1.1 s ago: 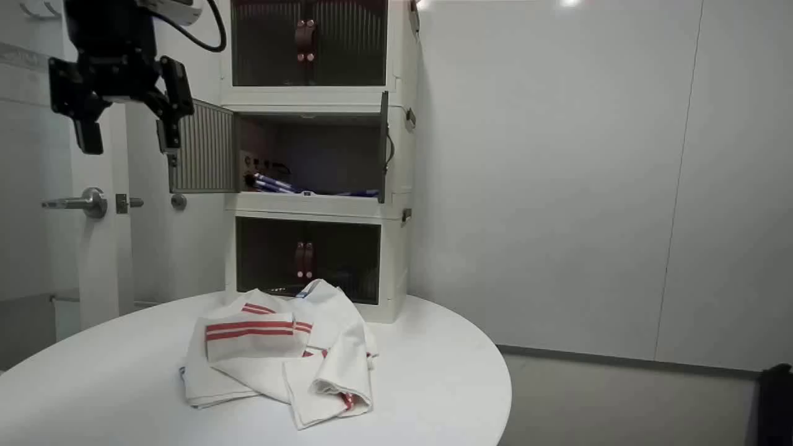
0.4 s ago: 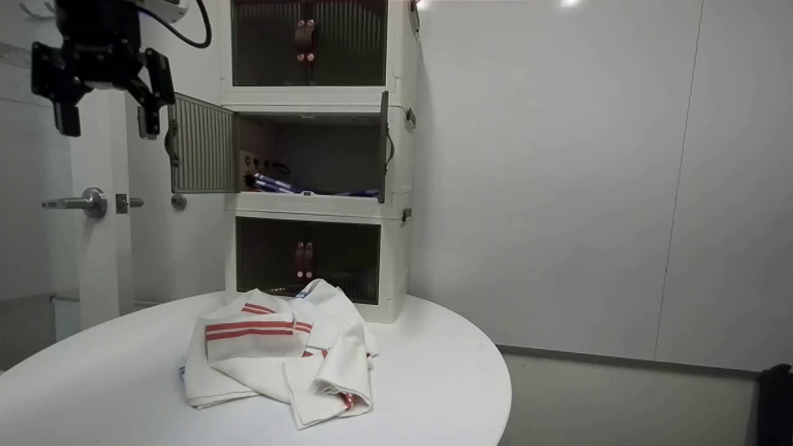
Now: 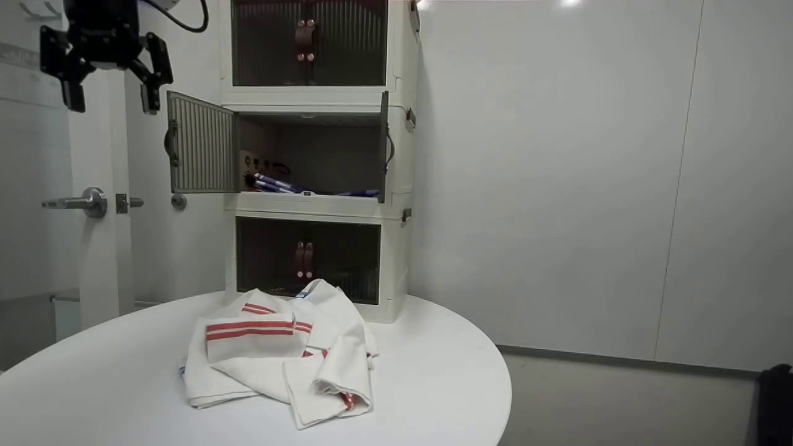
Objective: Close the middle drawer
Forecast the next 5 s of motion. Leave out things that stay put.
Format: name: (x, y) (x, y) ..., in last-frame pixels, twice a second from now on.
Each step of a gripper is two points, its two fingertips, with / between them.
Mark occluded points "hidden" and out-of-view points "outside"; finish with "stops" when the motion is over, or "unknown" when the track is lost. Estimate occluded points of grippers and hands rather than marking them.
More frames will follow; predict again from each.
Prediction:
dark ribbed cabinet door with brown handle: (202, 147) (202, 147) (202, 147) (202, 147) (202, 147) (224, 147) (257, 151) stops
gripper: (150, 115)/(84, 113) (154, 99)/(100, 97) (158, 89)/(112, 88) (181, 92)/(145, 95) (209, 98)/(181, 110) (242, 99)/(219, 118) (291, 71)/(273, 98) (311, 59)/(296, 90) (295, 95)/(269, 116) (272, 125)/(239, 132) (262, 149)/(228, 146)

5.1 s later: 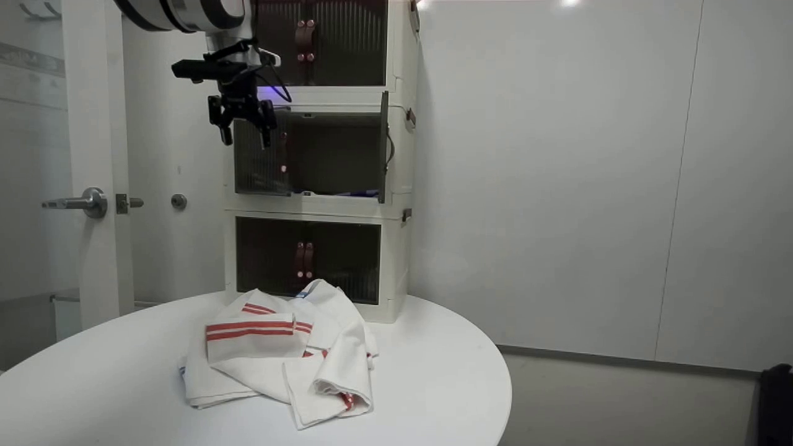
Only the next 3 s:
gripper: (266, 149)/(232, 146) (280, 143)/(249, 141) (282, 143)/(252, 143) (287, 147)/(258, 148) (279, 159)/(246, 160) (265, 166)/(221, 165) (240, 173)/(186, 172)

